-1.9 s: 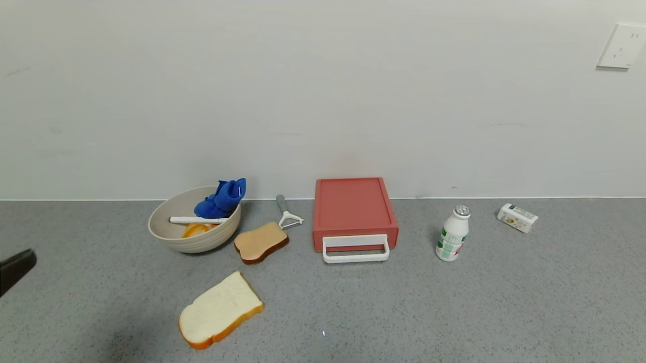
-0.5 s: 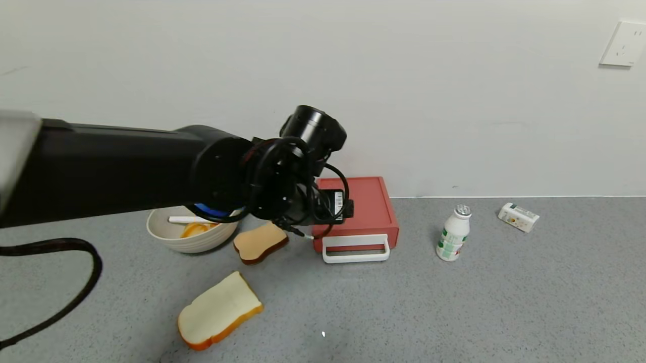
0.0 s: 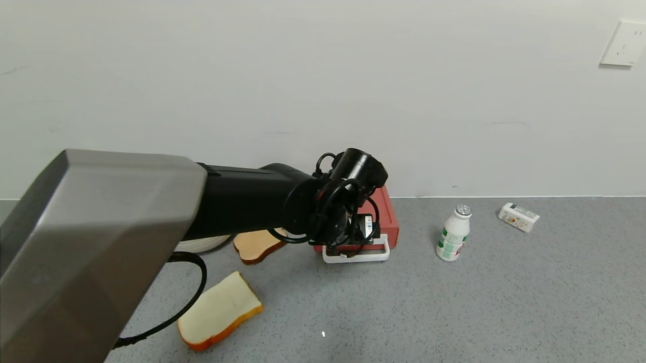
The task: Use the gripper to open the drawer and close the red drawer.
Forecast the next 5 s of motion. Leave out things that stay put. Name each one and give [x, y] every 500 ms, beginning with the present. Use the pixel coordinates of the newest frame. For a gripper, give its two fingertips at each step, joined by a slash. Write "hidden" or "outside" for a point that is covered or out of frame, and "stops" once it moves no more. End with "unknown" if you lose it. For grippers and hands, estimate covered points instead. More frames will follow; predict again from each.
red drawer with white handle: [355, 221] [355, 221] [355, 221] [355, 221] [355, 222] [355, 223] [356, 228] [356, 240] [357, 253] [358, 265] [360, 275]
robot's left gripper: [326, 237]/[372, 237] [331, 243]/[375, 243] [333, 248]/[377, 249] [334, 251]/[377, 253] [334, 252]/[376, 251] [332, 257]/[374, 256] [330, 271]/[373, 270] [326, 287]/[371, 283] [327, 308]/[376, 305] [328, 324]/[379, 320] [329, 335]/[383, 330]

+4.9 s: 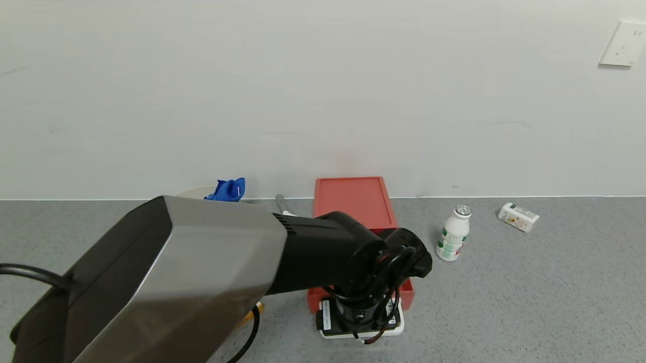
robot's left gripper: [329, 333]/[382, 329] [328, 342]/[383, 338] [325, 334]/[384, 331] [307, 281]/[379, 286] [282, 230]/[344, 225] [271, 201]/[317, 201] [265, 205]/[310, 209] [266, 212]/[314, 216] [280, 251]/[346, 249] [298, 307]/[365, 300] [318, 353]/[385, 346]

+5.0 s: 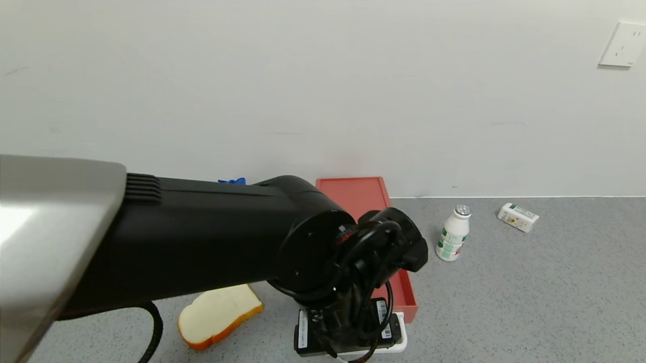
red drawer with white handle: [361, 283] [361, 283] [361, 283] [361, 283] [361, 283] [361, 281] [360, 272] [359, 261] [358, 249] [358, 240] [357, 234]
robot's left gripper: [318, 353]/[385, 346] outside outside outside outside [333, 359]/[389, 359] [331, 343]/[385, 343] [330, 328]/[382, 329] [332, 311]/[382, 312] [333, 306]/[382, 309] [330, 293]/[377, 296]

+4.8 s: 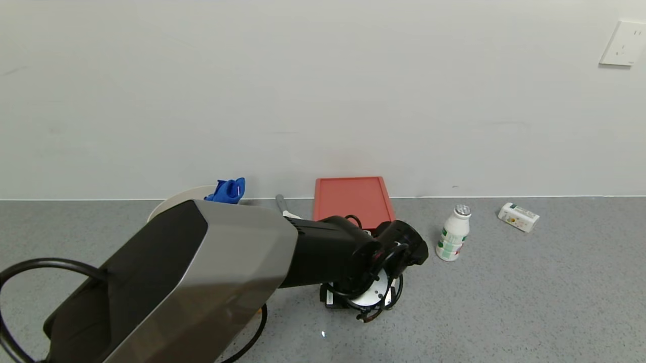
red drawer with white handle: [357, 236] [357, 231] [356, 225] stops
robot's left gripper: [331, 297]/[379, 300] [328, 285]/[374, 289] [327, 274]/[371, 279] [324, 268]/[367, 274] [323, 266]/[365, 272] [321, 265]/[363, 270] [309, 259]/[354, 268] [296, 218]/[347, 230] [282, 184]/[328, 198] [204, 196]/[254, 223] [99, 234]/[161, 270]

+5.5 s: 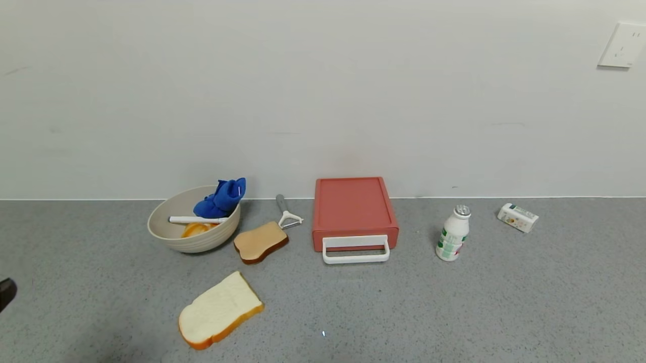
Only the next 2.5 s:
robot's left gripper: outside/[30, 286] outside outside outside outside outside

